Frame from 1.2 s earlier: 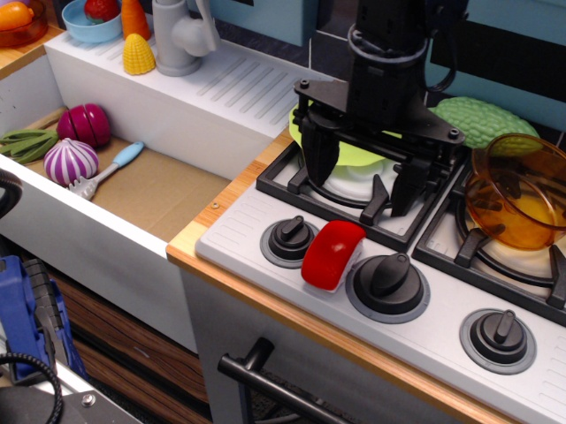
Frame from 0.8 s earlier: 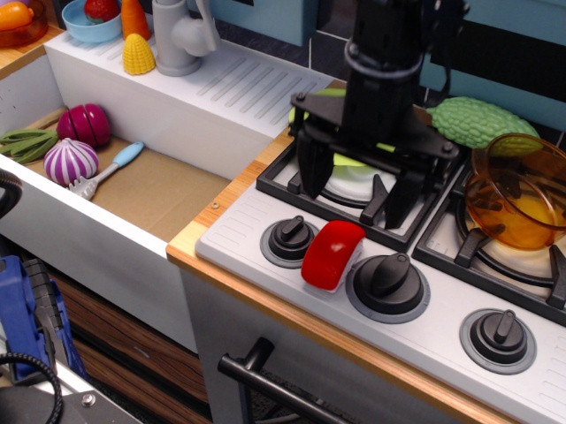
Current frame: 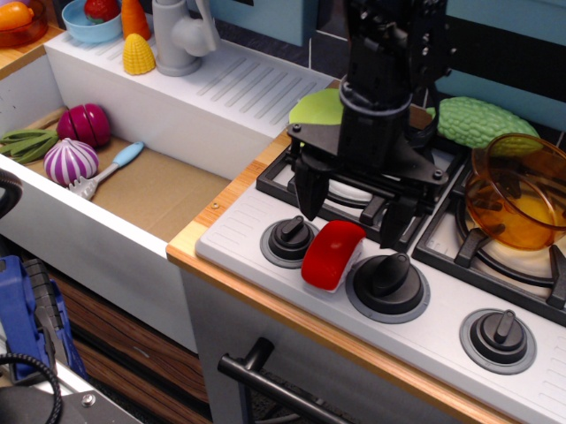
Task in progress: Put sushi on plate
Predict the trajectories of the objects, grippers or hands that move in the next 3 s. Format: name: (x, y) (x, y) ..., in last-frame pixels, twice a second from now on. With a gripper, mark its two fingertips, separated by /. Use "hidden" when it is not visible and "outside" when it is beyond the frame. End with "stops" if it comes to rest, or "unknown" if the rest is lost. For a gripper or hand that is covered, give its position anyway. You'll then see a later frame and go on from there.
red and white toy sushi: (333, 255) (334, 256) (334, 257) (322, 246) (321, 177) (329, 113) (335, 107)
black robot gripper: (310, 219)/(386, 248) (297, 243)/(370, 271) (310, 252)/(363, 273) (298, 237)/(351, 259) (301, 168)/(350, 189) (313, 106)/(355, 128) (321, 101)/(360, 121)

